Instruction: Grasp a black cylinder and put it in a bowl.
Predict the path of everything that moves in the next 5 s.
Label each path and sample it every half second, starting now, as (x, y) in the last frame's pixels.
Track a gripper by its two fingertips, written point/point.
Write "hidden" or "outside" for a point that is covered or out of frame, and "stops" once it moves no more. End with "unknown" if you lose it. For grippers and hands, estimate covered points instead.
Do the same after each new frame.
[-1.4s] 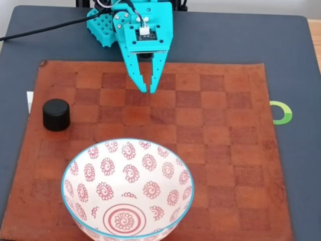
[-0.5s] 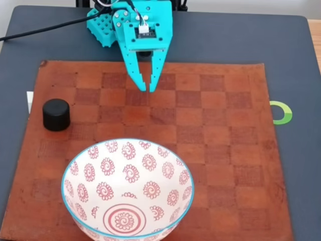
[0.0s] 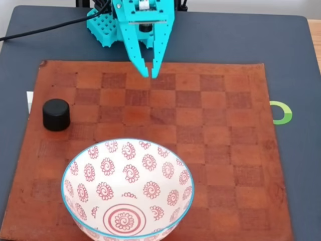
black cylinder: (56, 115) (56, 115) (56, 115) (56, 115) (56, 115) (56, 115) (57, 115) (57, 115) (58, 115) hidden (71, 96)
turquoise gripper: (146, 76)/(154, 77) (113, 85)/(132, 85) (79, 93)/(110, 92) (48, 102)/(89, 102) (29, 108)/(77, 110) (26, 109)/(74, 111) (27, 112)/(74, 113) (35, 115)/(75, 115) (43, 118)/(76, 117) (47, 113)/(76, 112) (54, 100)/(86, 98)

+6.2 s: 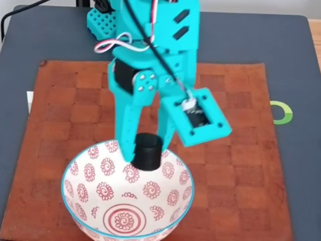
black cylinder: (147, 152) (135, 177) (123, 203) (121, 211) (126, 208) (130, 205) (128, 206) (123, 210) (129, 206) (126, 208) (124, 210)
turquoise gripper: (129, 160)/(162, 149) (118, 161)/(143, 154) (108, 163)/(124, 159) (99, 151)/(111, 150) (102, 111)/(112, 111) (132, 58)/(141, 59) (144, 62)/(152, 63) (150, 75)/(158, 76) (150, 86)/(158, 87) (147, 92)/(155, 92) (146, 92)/(154, 92)

